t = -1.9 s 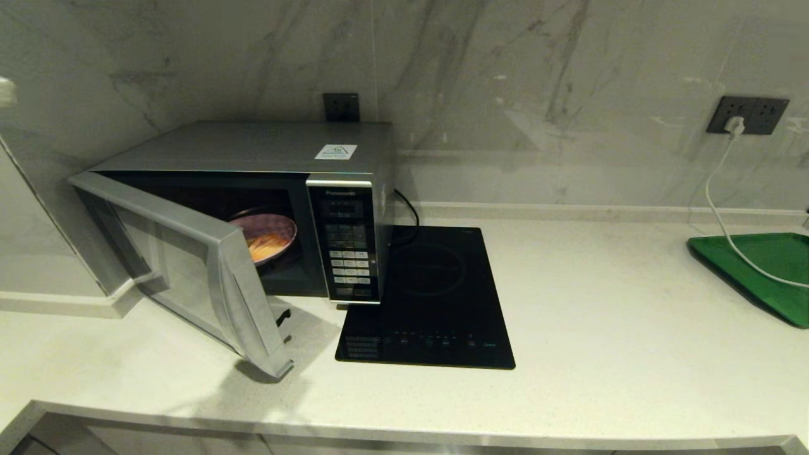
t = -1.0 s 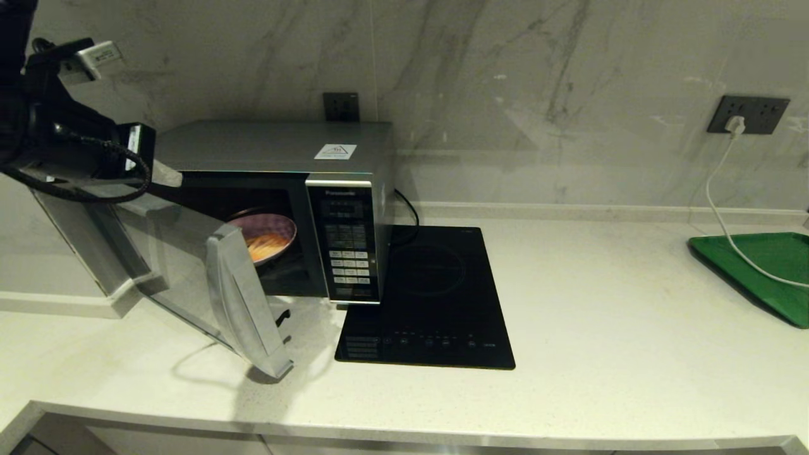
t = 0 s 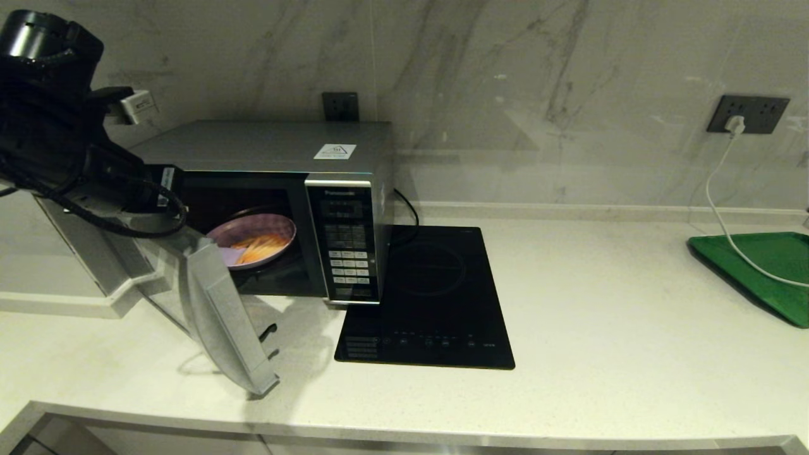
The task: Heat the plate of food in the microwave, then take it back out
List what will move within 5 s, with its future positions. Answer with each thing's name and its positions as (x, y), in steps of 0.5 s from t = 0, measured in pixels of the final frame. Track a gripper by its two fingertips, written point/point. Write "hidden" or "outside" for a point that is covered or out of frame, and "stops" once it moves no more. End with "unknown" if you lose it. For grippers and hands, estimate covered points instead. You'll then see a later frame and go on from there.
microwave door: (173, 277) (78, 317) (42, 302) (45, 306) (43, 303) (39, 299) (46, 306) (44, 304) stops
robot's left gripper: (191, 217)/(193, 217) (90, 242)/(92, 242) (39, 252)/(42, 252) (3, 261)/(6, 261) outside (9, 265)/(12, 265) outside/(3, 268) outside (25, 269)/(28, 269) (145, 279)/(148, 279) (191, 270)/(222, 243)

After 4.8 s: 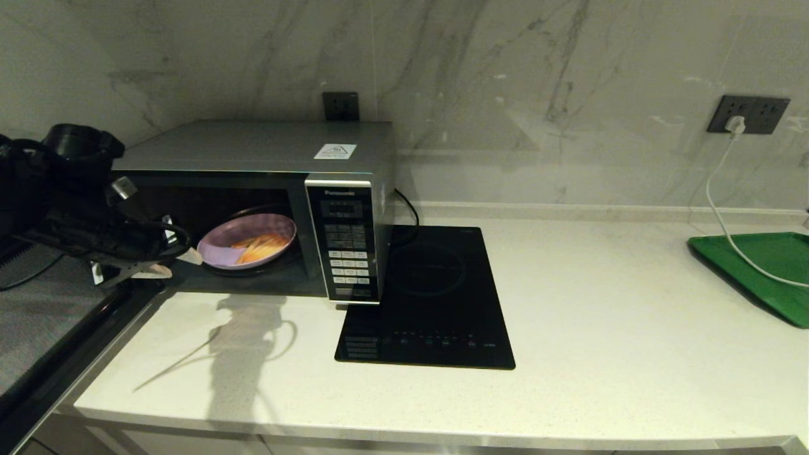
purple plate of fries: (247, 241) (247, 241) (247, 241) (247, 241) (247, 241) (247, 241) (246, 244) (246, 248) (245, 252) (235, 260) (225, 268)
robot's left gripper: (180, 276)/(207, 262) (200, 288)/(227, 248) (192, 313)/(213, 264) (197, 309)/(218, 258) (209, 299)/(229, 247) (216, 308)/(236, 258) (220, 308)/(237, 267) (229, 287)/(229, 286) (228, 286)/(229, 285) (224, 278)/(224, 276) (210, 285)/(211, 283)

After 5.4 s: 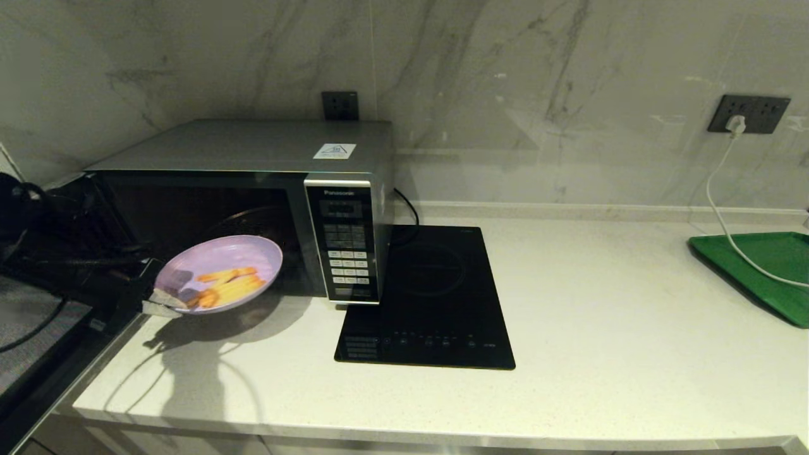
purple plate of fries: (217, 274) (197, 308) (207, 342) (249, 358) (300, 362) (352, 367) (384, 365) (404, 359) (417, 359) (425, 361) (427, 361)
robot's left gripper: (187, 314)/(188, 312) (140, 340)/(142, 338) (149, 378)/(151, 376) (189, 396)/(191, 394) (229, 395)/(232, 394) (289, 392)/(291, 390) (332, 392)/(334, 391) (349, 384)/(351, 383) (369, 383)/(371, 381) stops

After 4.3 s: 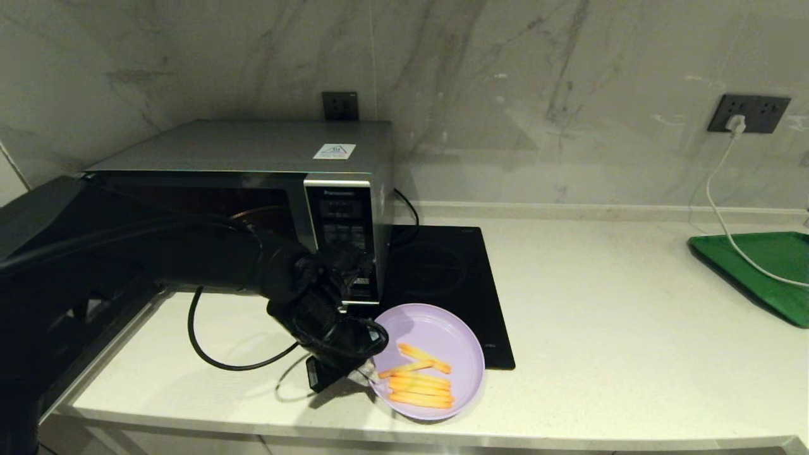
microwave door: (40, 301) (40, 301) (40, 301) (40, 301) (40, 301) (40, 301) (40, 301) (40, 301) (47, 303) (72, 313) (116, 307)
robot's left gripper: (372, 387)/(374, 386) (373, 386)/(375, 385) (366, 389)/(381, 378) (337, 381)/(378, 351) (220, 340)/(254, 316) outside/(0, 246) outside outside outside outside outside

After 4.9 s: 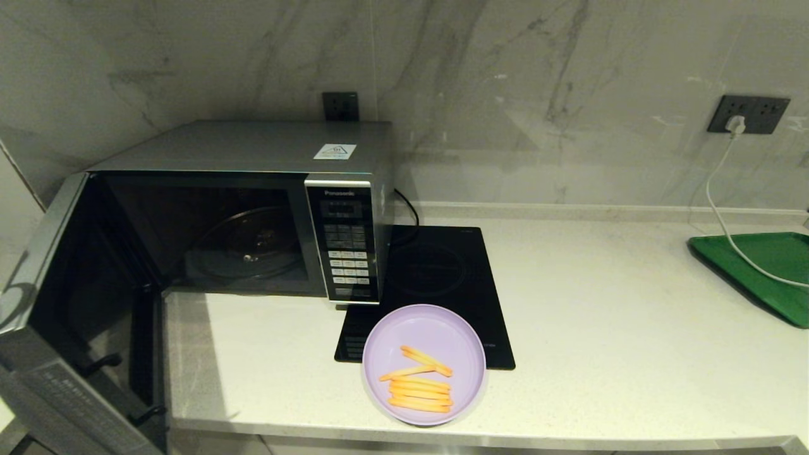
microwave door: (90, 320) (174, 275) (202, 248) (202, 248) (202, 248) (202, 248) (203, 246) (203, 244) stops
robot's left gripper: outside (57, 317)/(59, 316) (158, 285)/(160, 284) (224, 247)/(226, 247) (243, 254)/(245, 254) (256, 249)/(257, 249) (273, 255)/(274, 255) (284, 248)/(286, 248) (293, 249)/(294, 250) (298, 248)/(299, 248) (299, 244)/(300, 244)

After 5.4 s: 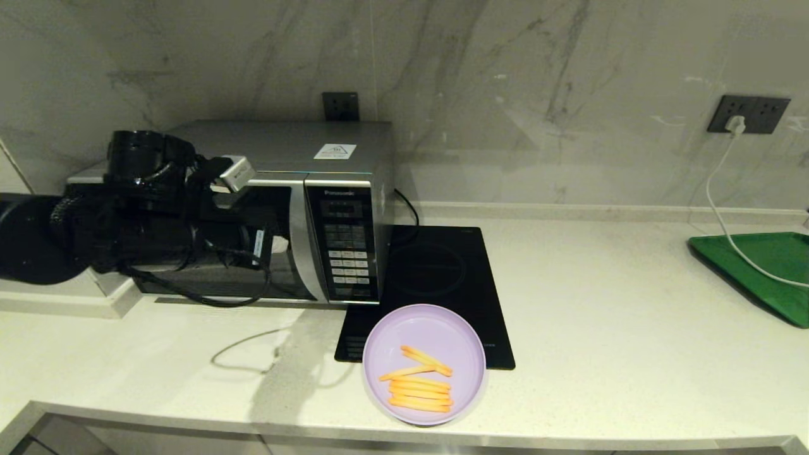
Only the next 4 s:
robot's left gripper: (287, 249)/(289, 250) (194, 270)/(195, 270) (42, 399)/(45, 400) outside outside outside outside stops

